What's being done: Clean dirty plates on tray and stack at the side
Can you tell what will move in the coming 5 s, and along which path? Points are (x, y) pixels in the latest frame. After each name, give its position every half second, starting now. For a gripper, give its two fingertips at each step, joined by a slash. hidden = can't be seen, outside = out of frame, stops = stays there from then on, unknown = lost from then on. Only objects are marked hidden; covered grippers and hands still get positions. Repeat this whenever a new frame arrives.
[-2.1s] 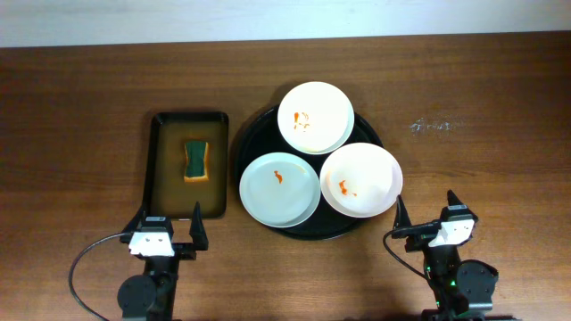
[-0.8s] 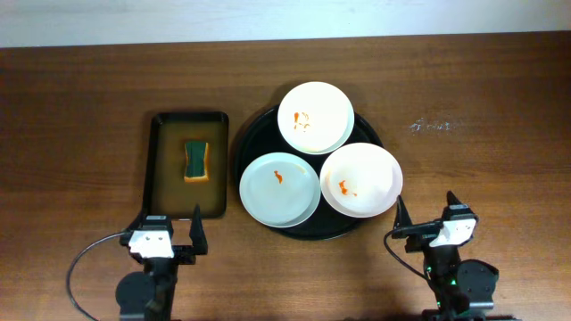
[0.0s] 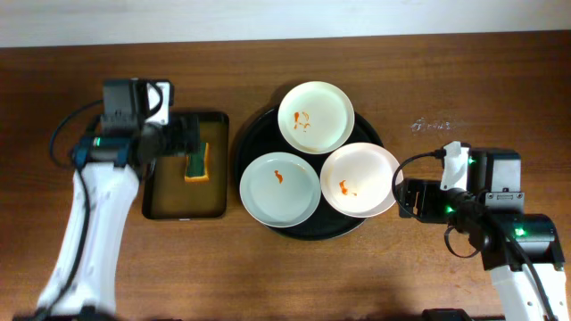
green and yellow sponge: (196, 161) (196, 161) (196, 164) (196, 164) (197, 165) (196, 162) (192, 160) (202, 157) (237, 153) (237, 153) (256, 153)
robot's left gripper: (153, 134)/(197, 132) (181, 152)/(209, 150) (201, 156)/(201, 156) (188, 164)/(209, 164) (195, 165)/(204, 165) (198, 164)/(198, 164) (194, 166)/(194, 166) (192, 150)/(192, 150) (239, 152)/(239, 152) stops
robot's right gripper: (397, 190)/(442, 192) (397, 190)/(441, 192) (397, 191)/(441, 193) (397, 191)/(441, 193) (397, 191)/(441, 193) (397, 191)/(441, 193) (397, 191)/(441, 193) (401, 183)/(446, 187) (381, 178)/(404, 184) (384, 187)/(400, 195) (386, 194)/(386, 194)

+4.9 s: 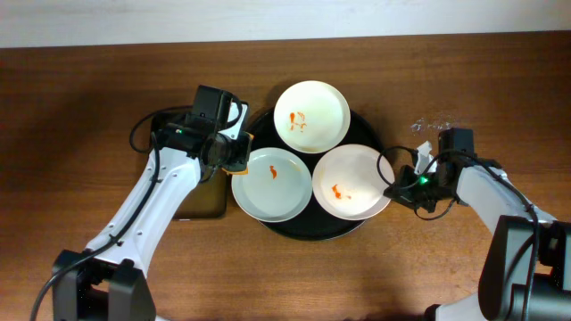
green and yellow sponge: (237, 153) (308, 152) (359, 189) (352, 190) (351, 181) (354, 181) hidden hidden (262, 154) (308, 167) (335, 181)
pale pink plate: (353, 182) (354, 180) (354, 181) (354, 180) (355, 184) (355, 183) (355, 183) (362, 178) (363, 172) (356, 175) (351, 179)
robot's left gripper: (239, 152)/(239, 152) (298, 148)/(298, 148) (362, 185)/(362, 185) (348, 183)/(348, 183) (342, 164)/(342, 164) (357, 178)/(357, 178) (323, 161)/(323, 161) (287, 146)/(287, 146) (240, 145)/(240, 145) (282, 146)/(282, 146) (346, 183)/(346, 183)
robot's right gripper: (386, 194)/(387, 194) (388, 193)/(388, 193) (389, 194)/(389, 194) (388, 195)/(389, 195) (389, 197)/(389, 197) (389, 198)/(389, 198) (388, 197)/(388, 197) (410, 184)/(410, 185) (389, 158)/(389, 158) (399, 177)/(399, 177) (387, 184)/(387, 184)

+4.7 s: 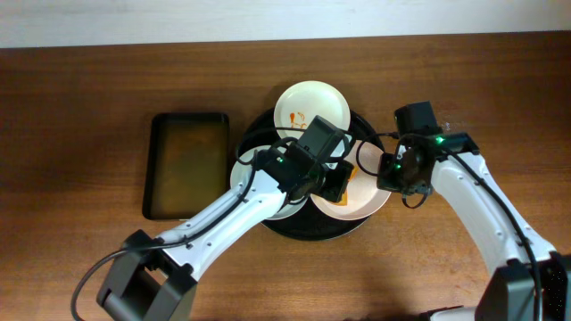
green and yellow sponge: (340, 185) (331, 178) (319, 170) (277, 159) (234, 147) (222, 144) (218, 146) (207, 148) (191, 149) (199, 148) (233, 151)
pale pink plate: (352, 179) (350, 179) (349, 178) (363, 157) (378, 136) (417, 141) (441, 140) (459, 139) stops
pale blue plate: (270, 182) (268, 179) (267, 177) (267, 177) (267, 177) (267, 177) (267, 177) (267, 177) (267, 178) (294, 187) (333, 199)
robot's left gripper: (340, 181)/(340, 181) (349, 190)/(349, 190) (321, 169)/(321, 169) (246, 144)/(246, 144) (220, 138)/(220, 138) (220, 138)/(220, 138) (220, 139)/(220, 139) (204, 144)/(204, 144) (183, 145)/(183, 145) (184, 145)/(184, 145) (236, 143)/(236, 143)
robot's right gripper: (390, 183)/(390, 183) (387, 185)/(387, 185) (386, 187)/(386, 187) (423, 161)/(423, 161) (411, 135)/(411, 135) (486, 147)/(486, 147) (496, 157)/(499, 160) (377, 168)/(402, 175) (271, 205)/(294, 214) (309, 215)/(309, 215) (381, 197)/(381, 197)

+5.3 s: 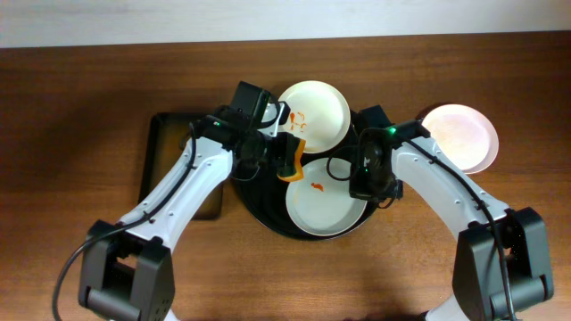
green and yellow sponge: (291, 160) (322, 192) (308, 185) (308, 186) (298, 182) (310, 186) (316, 191) (278, 168) (208, 160) (203, 161) (253, 172)
robot's left gripper: (293, 158)/(293, 158) (326, 195)/(326, 195) (309, 185)/(309, 185) (310, 186)/(310, 186) (301, 184)/(301, 184) (313, 177)/(313, 177) (320, 193)/(320, 193) (276, 165)/(276, 165) (197, 156)/(197, 156) (202, 182)/(202, 182) (211, 154)/(211, 154)

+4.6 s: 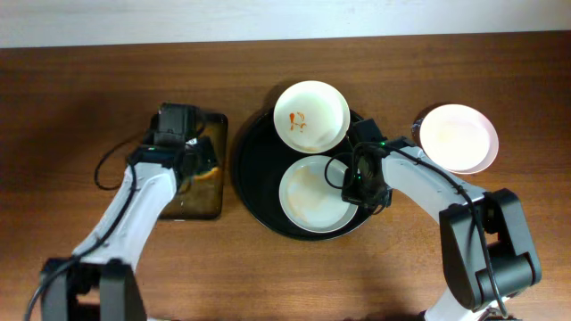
green and yellow sponge: (203, 161) (271, 176) (312, 185) hidden hidden (201, 159) (201, 159) (201, 159) (201, 159) (201, 159) (292, 163)
pale blue plate: (319, 194) (319, 194) (319, 194) (322, 188) (344, 161) (371, 138) (421, 132) (460, 129) (458, 134) stops
cream plate: (311, 117) (311, 117) (312, 117) (313, 117) (308, 118) (304, 119) (304, 119) (304, 119) (304, 119) (317, 155) (325, 175)
robot's left gripper: (200, 159)/(200, 159) (255, 160)/(255, 160) (307, 180)/(307, 180) (260, 149)/(260, 149) (187, 157)/(187, 157) (187, 157)/(187, 157) (187, 157)/(187, 157) (188, 157)/(188, 157) (188, 157)/(188, 157) (188, 157)/(188, 157) (294, 157)/(294, 157)
robot's right gripper: (357, 203)/(358, 203) (357, 203)/(358, 203) (358, 203)/(358, 203) (356, 205)/(356, 205) (393, 179)/(394, 179) (383, 134)/(383, 134) (456, 135)/(457, 135) (488, 151)/(495, 157) (345, 126)/(364, 126) (342, 157)/(342, 157) (364, 183)/(364, 183)

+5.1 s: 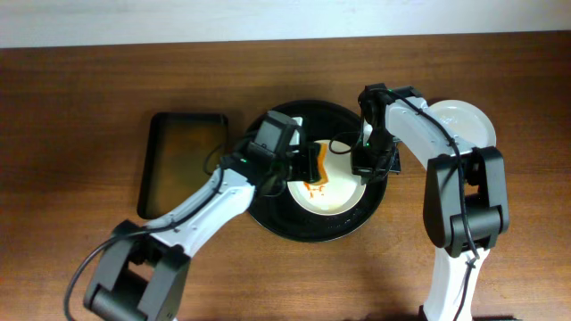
green and yellow sponge: (315, 164) (310, 169) (304, 169) (303, 162) (308, 174) (294, 176) (257, 156) (211, 164) stops
cream plate: (327, 177) (327, 177) (326, 177) (325, 176) (326, 179) (326, 180) (326, 181) (335, 174) (334, 174) (332, 174) (345, 161)
robot's left gripper: (314, 163)/(314, 163) (324, 184)/(324, 184) (295, 167)/(295, 167) (281, 139)/(281, 139) (320, 180)/(320, 180) (290, 155)/(290, 155) (263, 147)/(263, 147) (201, 161)/(201, 161) stops
robot's right gripper: (364, 183)/(364, 184) (364, 184)/(364, 184) (364, 184)/(364, 184) (364, 186)/(364, 186) (364, 186)/(364, 186) (362, 187)/(362, 187) (365, 185)/(365, 185) (377, 151)/(392, 151) (363, 174)/(384, 175) (358, 174)/(372, 174) (373, 173)/(373, 173)

